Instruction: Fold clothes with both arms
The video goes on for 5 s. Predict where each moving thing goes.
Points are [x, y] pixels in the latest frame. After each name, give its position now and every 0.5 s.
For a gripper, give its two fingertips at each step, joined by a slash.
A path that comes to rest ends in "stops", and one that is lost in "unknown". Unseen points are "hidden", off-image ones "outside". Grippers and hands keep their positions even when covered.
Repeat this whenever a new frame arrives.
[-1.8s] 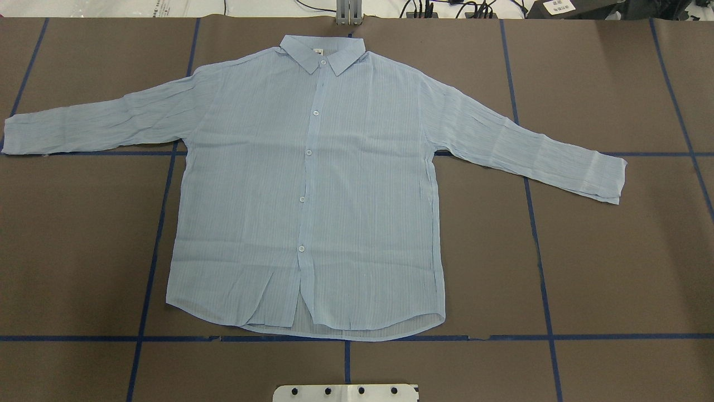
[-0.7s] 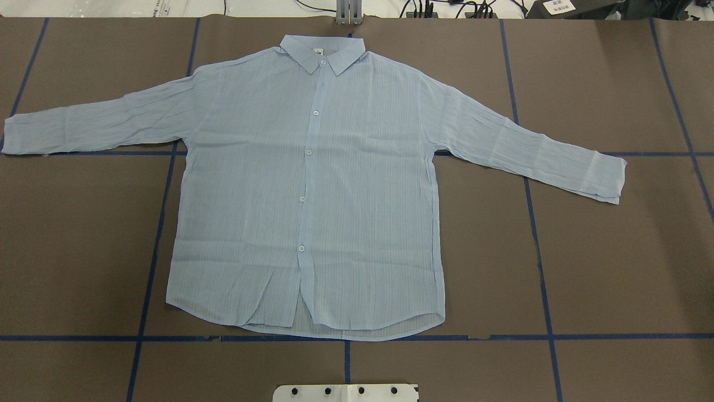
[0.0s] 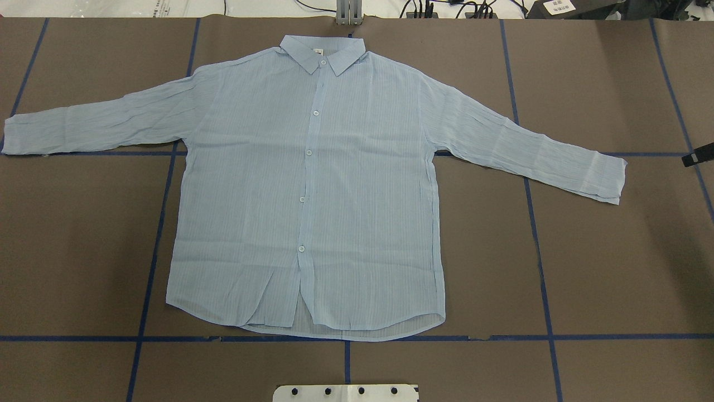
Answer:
light blue button-up shirt: [307, 184] [307, 184] [307, 184] [307, 184] [307, 184] [305, 184] [298, 185] [290, 187] stops
robot's right gripper: [666, 160]/[699, 153] [619, 170]/[651, 163] [612, 176]/[634, 171] [614, 176]/[622, 174] [618, 169]/[618, 169] [584, 131]/[584, 131] [462, 78]/[462, 78] [321, 71]/[321, 71] [272, 101]/[272, 101] [259, 116]/[260, 116] [211, 111]/[239, 111]

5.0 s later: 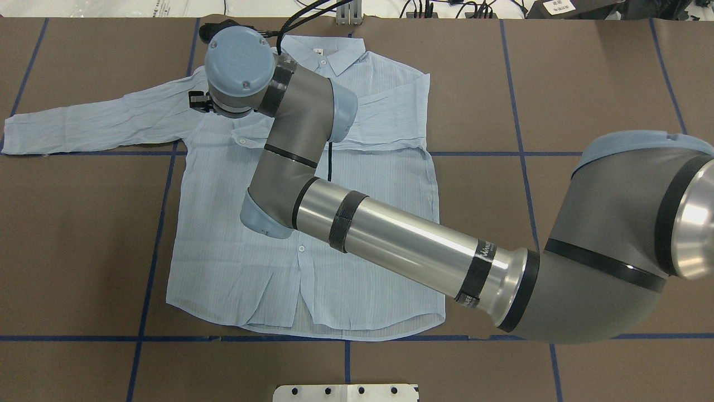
robot's left gripper: outside outside outside outside/[1, 126] outside/[19, 138] outside/[18, 142] outside/[15, 144] outside/[15, 145] outside/[16, 145] [2, 148]/[12, 147] [17, 137]/[18, 137]
robot's right gripper: [213, 111]/[240, 111] [218, 113]/[266, 113] [298, 101]/[346, 99] [397, 100]/[447, 90] [425, 104]/[475, 92] [426, 105]/[475, 94] [426, 106]/[475, 94] [428, 107]/[477, 95] [430, 108]/[479, 96] stops

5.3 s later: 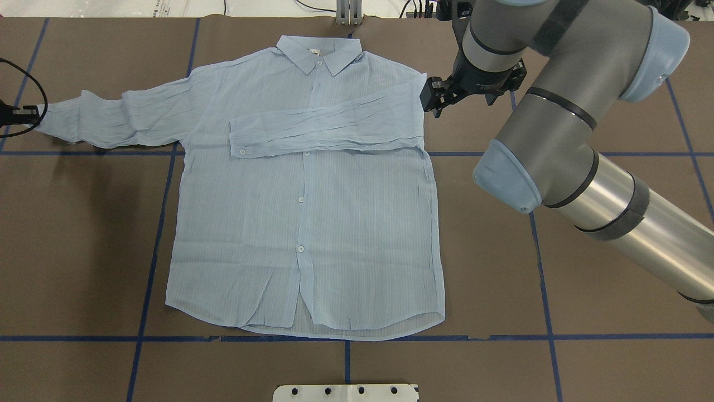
light blue button-up shirt: [290, 188] [294, 188] [299, 190] [306, 193] stops
robot's left gripper: [34, 122]/[34, 122] [71, 73]/[72, 73] [126, 27]/[127, 27] [223, 4]/[223, 3] [282, 48]/[282, 47] [336, 105]/[336, 104] [365, 148]/[380, 135] [324, 161]/[359, 140] [243, 174]/[285, 162] [199, 183]/[243, 177] [195, 184]/[238, 178]
robot's right gripper: [438, 113]/[486, 102] [465, 128]/[512, 114] [487, 132]/[534, 117] [515, 132]/[560, 118] [521, 132]/[566, 118] [521, 132]/[566, 118] [519, 131]/[565, 118] [511, 138]/[556, 127] [466, 199]/[513, 193] [421, 280]/[468, 275] [423, 306]/[467, 301]

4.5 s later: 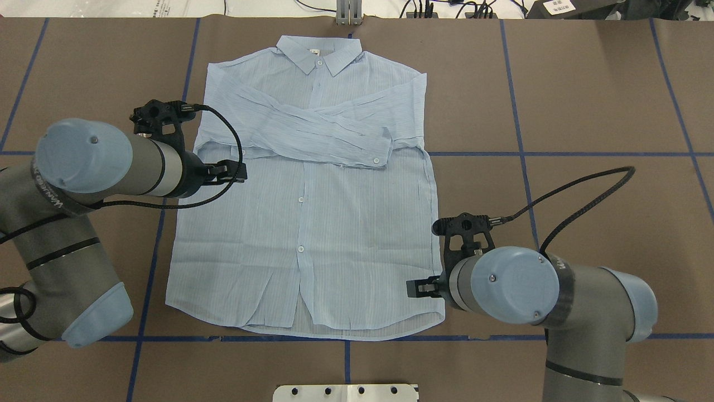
robot's left gripper: [198, 183]/[242, 177] [194, 184]/[238, 178] [194, 185]/[237, 178] [191, 186]/[234, 180] [190, 186]/[233, 180] [166, 200]/[209, 193] [132, 240]/[173, 231] [145, 277]/[184, 267] [166, 284]/[199, 276] [171, 285]/[198, 278] [160, 289]/[187, 282]
robot's right gripper: [422, 285]/[467, 280] [423, 306]/[466, 302] [428, 309]/[460, 306] [432, 309]/[453, 307] [442, 309]/[442, 309] [438, 307]/[439, 307] [436, 305]/[436, 305] stops

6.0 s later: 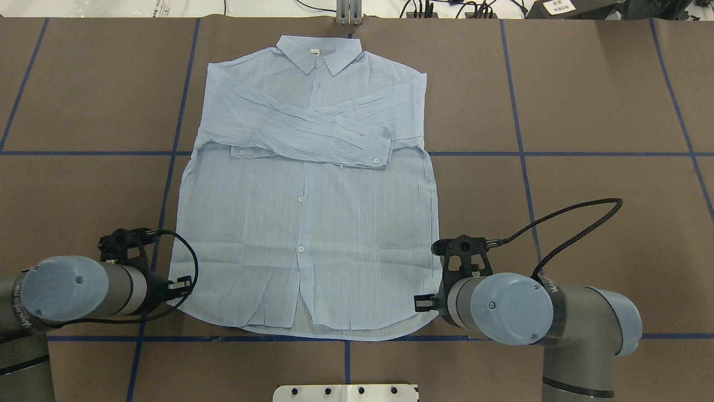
light blue button-up shirt: [308, 194] [307, 193] [307, 193] [307, 190] [307, 183] [308, 167] [309, 146] [307, 128] [309, 120] stops
robot's left gripper: [168, 295]/[188, 290] [178, 292]/[180, 292] [176, 292]/[177, 292] [171, 290]/[172, 290] [161, 266]/[162, 266] [162, 246]/[162, 246] [166, 180]/[166, 179] [167, 109]/[167, 109] [186, 73]/[186, 72] stops
robot's right gripper: [437, 299]/[438, 299] [437, 298]/[437, 298] [438, 286]/[438, 286] [444, 269]/[444, 269] [445, 261]/[446, 261] [447, 237]/[448, 237] [445, 190]/[445, 190] [440, 140]/[440, 140] [427, 92]/[427, 92] [429, 64]/[430, 65] [429, 64]/[429, 64]

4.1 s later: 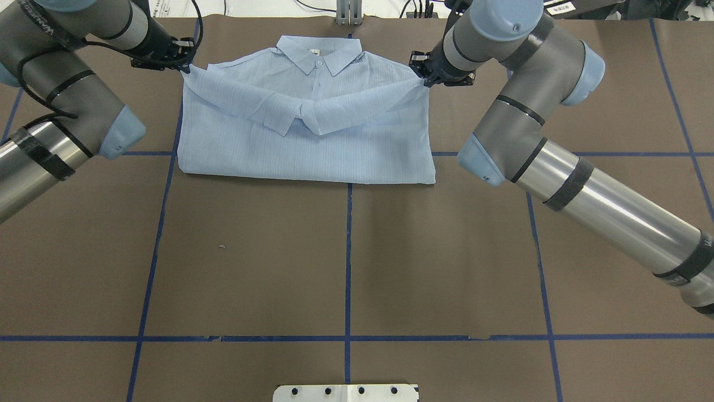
robot's left gripper: [187, 70]/[187, 70] [186, 72]/[187, 72] [192, 69]/[192, 69] [191, 67]/[197, 66] [175, 69]/[208, 59] [166, 71]/[202, 61] [161, 73]/[198, 63] [159, 73]/[196, 63] stops
robot's right gripper: [427, 82]/[428, 82] [428, 63]/[429, 63] [429, 64]/[429, 64] [422, 65]/[428, 66] [414, 76]/[448, 80] [412, 125]/[450, 127] [414, 148]/[452, 149] [410, 165]/[447, 165] [418, 171]/[442, 170] [421, 173]/[436, 173] [431, 172]/[431, 172]

